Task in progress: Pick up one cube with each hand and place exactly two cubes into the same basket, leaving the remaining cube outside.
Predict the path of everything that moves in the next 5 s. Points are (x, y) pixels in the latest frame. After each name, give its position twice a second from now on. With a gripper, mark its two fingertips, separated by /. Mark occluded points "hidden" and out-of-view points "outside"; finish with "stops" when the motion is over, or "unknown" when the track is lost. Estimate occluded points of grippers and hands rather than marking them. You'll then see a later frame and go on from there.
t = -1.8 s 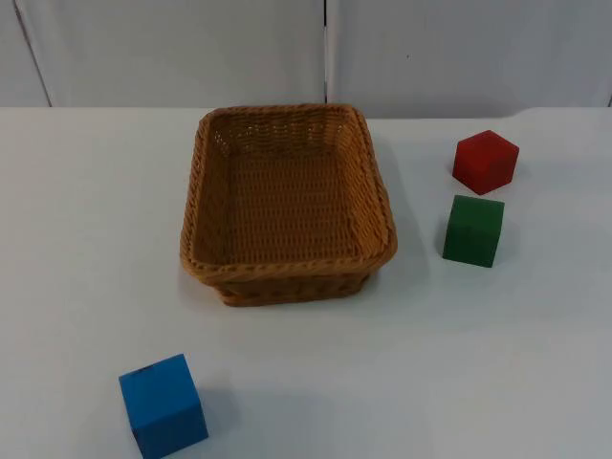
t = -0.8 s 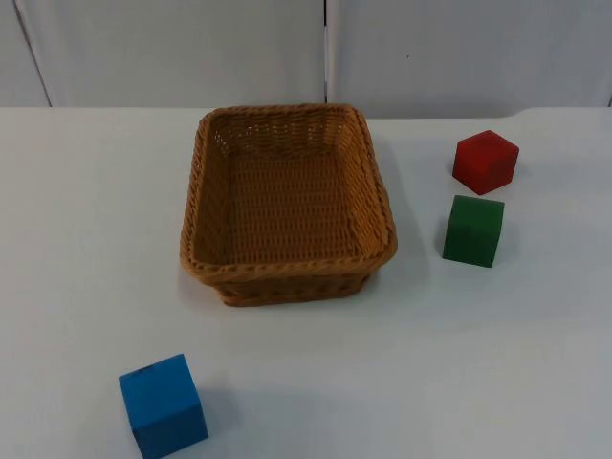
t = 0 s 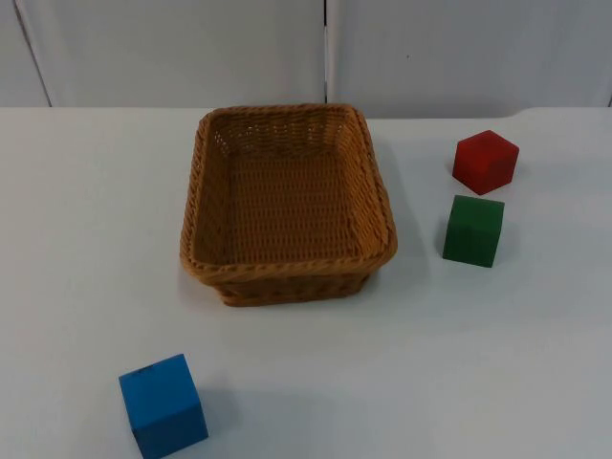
robot's left gripper: outside outside outside outside outside outside outside outside/(27, 230) (17, 257)/(86, 316) (67, 281)/(112, 362) (86, 304)/(120, 389)
robot's right gripper: outside outside outside outside outside outside outside outside (540, 150)/(575, 109) (513, 190)/(534, 141) (486, 228)/(503, 177)

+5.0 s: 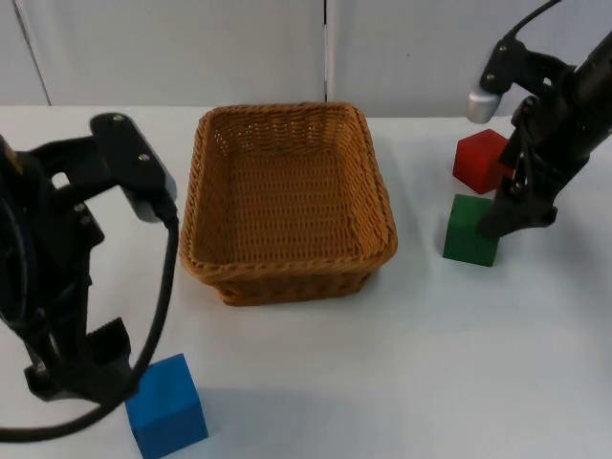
blue cube: (164, 406) (164, 406) (164, 406) (163, 394) (159, 333) (155, 273) (157, 220) (172, 180) (187, 140) (247, 123) (289, 162)
green cube: (473, 230) (473, 230) (473, 230) (476, 216) (489, 146) (502, 75) (509, 31) (504, 25) (500, 20) (430, 23) (354, 39)
robot's left gripper: (86, 304)/(120, 389) (113, 341)/(137, 429) (129, 358)/(150, 445) (140, 385)/(154, 445) (140, 407)/(153, 452) (136, 315)/(155, 360) (134, 223)/(164, 266) (153, 188)/(191, 223) (158, 154)/(200, 183) (217, 141)/(257, 162) (269, 176)/(303, 194)
robot's right gripper: (486, 228)/(503, 177) (479, 257)/(490, 205) (472, 271)/(484, 220) (470, 262)/(482, 221) (474, 226)/(481, 199) (498, 109)/(506, 80) (506, 60)/(523, 36) (506, 60)/(523, 37) (493, 47)/(515, 27) (414, 51)/(442, 38) (334, 54)/(361, 47)

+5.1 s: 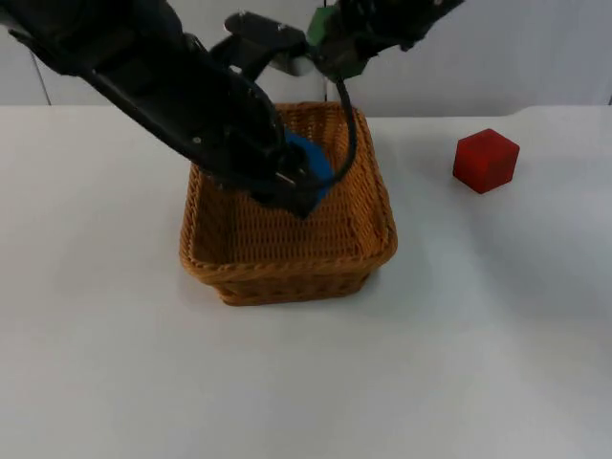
blue cube: (295, 172) (293, 189) (290, 206) (290, 220) (299, 225) stops
green cube: (339, 43) (327, 71) (314, 100) (308, 112) (306, 117) (305, 150) (305, 163) stops
robot's left gripper: (273, 188)/(306, 207) (268, 227)/(298, 247) (266, 226)/(295, 247) (267, 234)/(296, 255) (264, 232)/(302, 259) (266, 148)/(306, 177) (264, 89)/(306, 120) outside outside outside outside
robot's right gripper: (320, 65)/(347, 57) (287, 114)/(314, 105) (289, 134)/(316, 123) (289, 135)/(316, 124) (289, 138)/(315, 128) (288, 148)/(321, 132) (288, 83)/(325, 66) outside outside outside outside

